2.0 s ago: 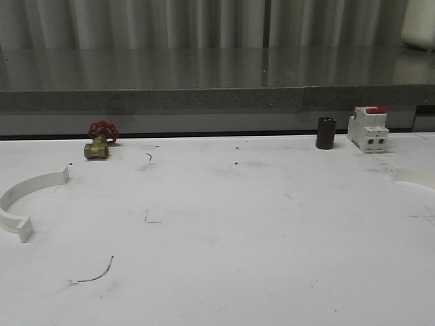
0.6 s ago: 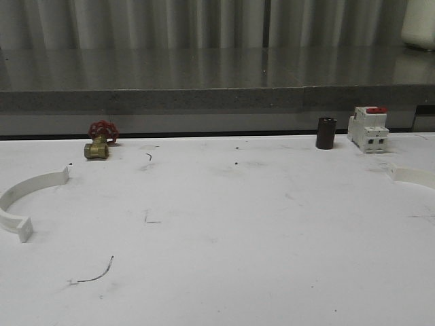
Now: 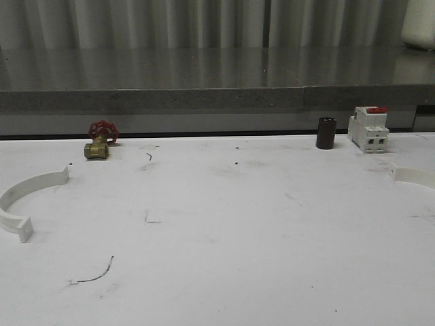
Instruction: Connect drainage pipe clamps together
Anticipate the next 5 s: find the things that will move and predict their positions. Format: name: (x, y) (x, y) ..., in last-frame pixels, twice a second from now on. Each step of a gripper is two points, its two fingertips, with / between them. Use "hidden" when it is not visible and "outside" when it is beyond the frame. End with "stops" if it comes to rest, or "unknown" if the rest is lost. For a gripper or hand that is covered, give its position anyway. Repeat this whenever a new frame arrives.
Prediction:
white half-ring pipe clamp: (27, 203) (27, 203) (27, 203) (27, 203) (27, 203) (27, 203) (27, 203) (28, 202) (53, 188) (122, 158) (187, 183)
left gripper: outside outside outside outside outside (0, 194)/(9, 191) (0, 209)/(25, 206) (0, 209)/(15, 206) (20, 194)/(34, 191) (80, 163)/(103, 161) (150, 192)/(172, 187)

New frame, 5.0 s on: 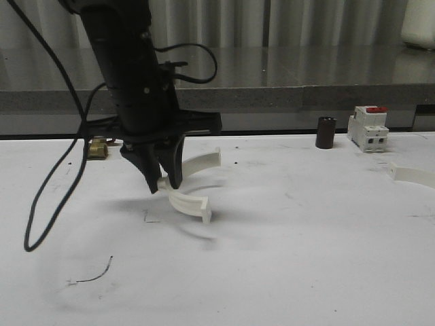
white half-ring pipe clamp: (190, 185) (190, 201) (194, 206) stops
left gripper: (154, 194)/(175, 189) (156, 211)/(178, 204) (157, 212)/(182, 206) (139, 146)/(172, 142) (91, 54)/(128, 52) outside outside outside outside outside outside
right gripper: outside outside outside outside outside outside outside outside (434, 183)/(434, 189) (434, 190)/(434, 195) (434, 197)/(434, 202)

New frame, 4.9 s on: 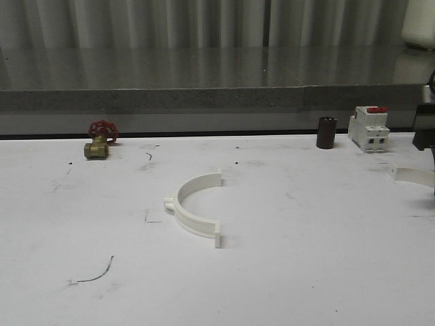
white half-ring pipe clamp: (431, 193) (431, 194) (413, 191) (324, 168) (262, 162) (251, 183) (252, 199) (251, 207) (249, 210) (246, 207) (244, 205)
right gripper: (434, 196)/(434, 202) (434, 198)/(434, 203) (419, 196)/(421, 201) (337, 175)/(351, 182) (277, 169)/(298, 178) (263, 189)/(284, 199) (262, 204)/(284, 213) (258, 210)/(284, 217) (255, 211)/(282, 217) (251, 205)/(278, 213) (269, 167)/(303, 173)

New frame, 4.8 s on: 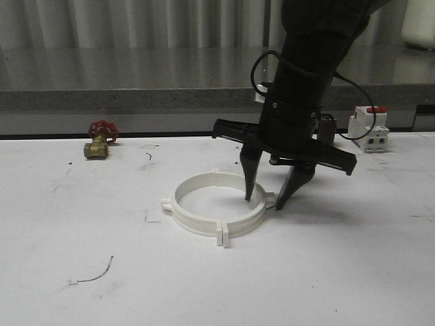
right gripper: (247, 201)/(277, 210) (301, 117)/(341, 120) (334, 65)/(381, 64) outside outside outside outside outside outside outside outside

